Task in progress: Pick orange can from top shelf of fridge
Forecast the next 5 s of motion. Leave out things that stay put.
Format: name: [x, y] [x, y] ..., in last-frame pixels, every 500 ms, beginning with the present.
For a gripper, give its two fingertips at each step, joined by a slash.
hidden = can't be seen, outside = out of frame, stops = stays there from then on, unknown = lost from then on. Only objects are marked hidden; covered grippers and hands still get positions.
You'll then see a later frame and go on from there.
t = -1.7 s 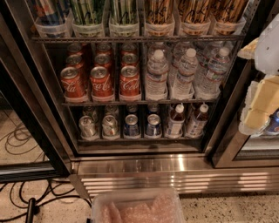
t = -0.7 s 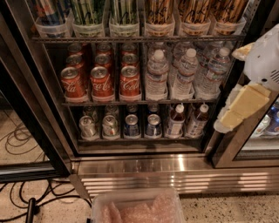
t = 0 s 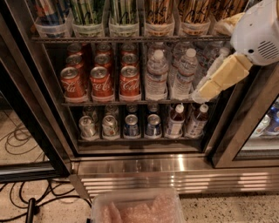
robot gripper: [195, 98]/[216, 27] [194, 99]/[216, 27] [184, 97]/[214, 27] [170, 90]/[213, 23] [158, 74]/[212, 12] [158, 65]/[211, 10] [159, 57]/[210, 8] [168, 50]/[229, 3] [180, 43]/[243, 4] [180, 43]/[244, 5] [180, 42]/[246, 5]

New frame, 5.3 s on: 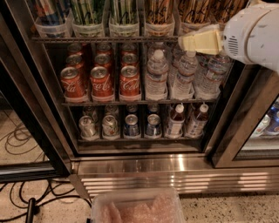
robot gripper: [180, 42]/[246, 5] [181, 34]/[232, 8] [182, 29]/[226, 8] [183, 26]/[224, 6] [186, 23]/[227, 3] [183, 19]/[223, 3] [179, 17]/[218, 3] [178, 15]/[216, 2] [180, 10]/[215, 2] [179, 10]/[213, 3] [177, 10]/[211, 4]

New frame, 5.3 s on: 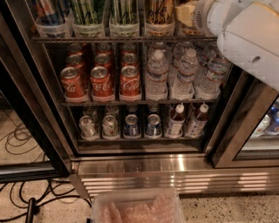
orange LaCroix can: [195, 15] [195, 13] [195, 11] [194, 9] [194, 9] [193, 9] [193, 9] [193, 9] [194, 8] [193, 8] [189, 9]
robot gripper: [177, 10]/[209, 5] [177, 9]/[209, 4] [178, 7]/[209, 3] [179, 6]/[208, 2] [179, 5]/[208, 2] [178, 4]/[208, 1] [178, 3]/[208, 1] [179, 3]/[208, 1] [179, 3]/[208, 1] [178, 3]/[208, 1] [175, 3]/[204, 0]

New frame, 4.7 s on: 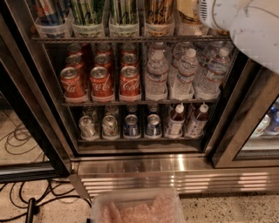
orange LaCroix can: [193, 8] [188, 10] [178, 7] [173, 5] [173, 4] [174, 4] [174, 3] [174, 3] [174, 3] [177, 10] [180, 16]
robot gripper: [178, 3]/[208, 0] [173, 3]/[203, 0] [163, 0]/[194, 0] outside outside outside outside outside outside outside [158, 3]/[194, 0]

